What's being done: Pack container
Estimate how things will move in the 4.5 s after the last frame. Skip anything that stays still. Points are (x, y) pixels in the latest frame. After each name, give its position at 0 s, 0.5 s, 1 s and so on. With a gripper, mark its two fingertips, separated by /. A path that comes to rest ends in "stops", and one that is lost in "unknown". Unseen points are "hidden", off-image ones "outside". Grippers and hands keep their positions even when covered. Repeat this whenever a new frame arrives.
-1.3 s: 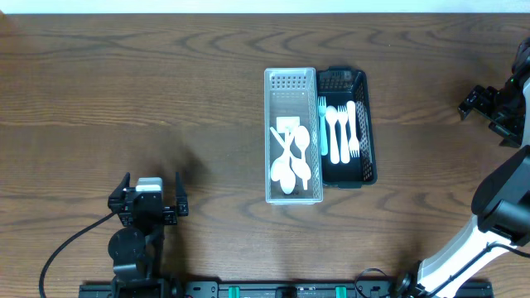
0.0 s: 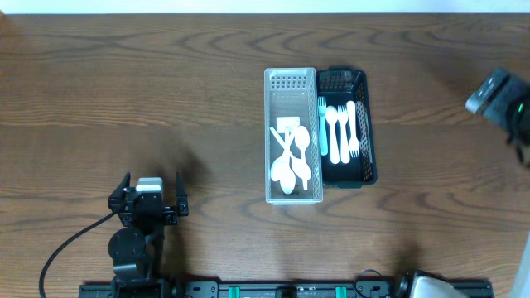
robot's right gripper: (479, 90)/outside (451, 151)/(500, 176) (420, 134)/(463, 146) (404, 147)/(444, 155) (394, 157)/(439, 159) (381, 165)/(424, 165) stops

